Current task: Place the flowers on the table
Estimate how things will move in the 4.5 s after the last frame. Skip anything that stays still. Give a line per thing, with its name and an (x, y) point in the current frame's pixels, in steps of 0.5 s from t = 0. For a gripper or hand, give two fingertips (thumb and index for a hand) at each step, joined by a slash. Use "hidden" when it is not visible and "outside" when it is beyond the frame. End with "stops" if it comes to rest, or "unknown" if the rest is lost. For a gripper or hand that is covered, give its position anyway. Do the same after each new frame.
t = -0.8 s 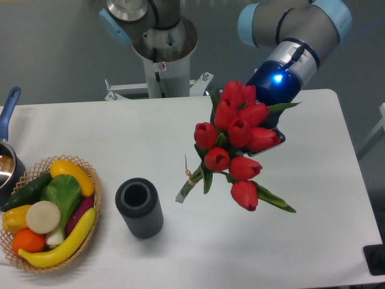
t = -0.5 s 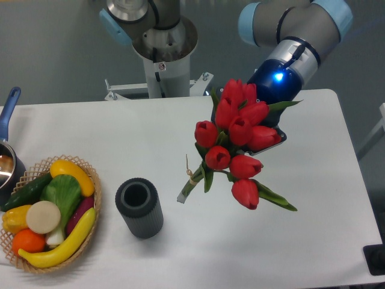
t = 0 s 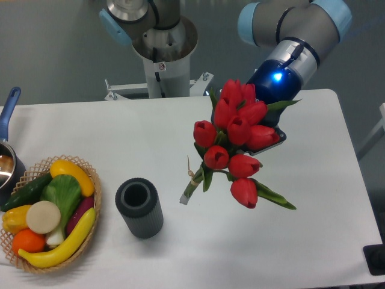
red tulip bouquet: (235, 144) (237, 155) (239, 165) (238, 174) (246, 175) (256, 171) (251, 173) (246, 174) (243, 168) (242, 167)
dark grey ribbed vase: (139, 208) (139, 208) (139, 208) (139, 208) (139, 208) (140, 198) (141, 183) stops
human hand: outside outside outside (143, 285)/(153, 278) (136, 270)/(158, 257) (126, 241)/(163, 222) (125, 225)/(162, 207) outside outside outside
gripper: (223, 165)/(207, 153) (234, 171)/(218, 161) (246, 177)/(231, 170) (252, 178)/(240, 171) (269, 172)/(260, 164) (274, 169)/(268, 159) (262, 172)/(257, 162) (266, 182)/(256, 159) (277, 188)/(262, 160) (293, 187)/(274, 158)

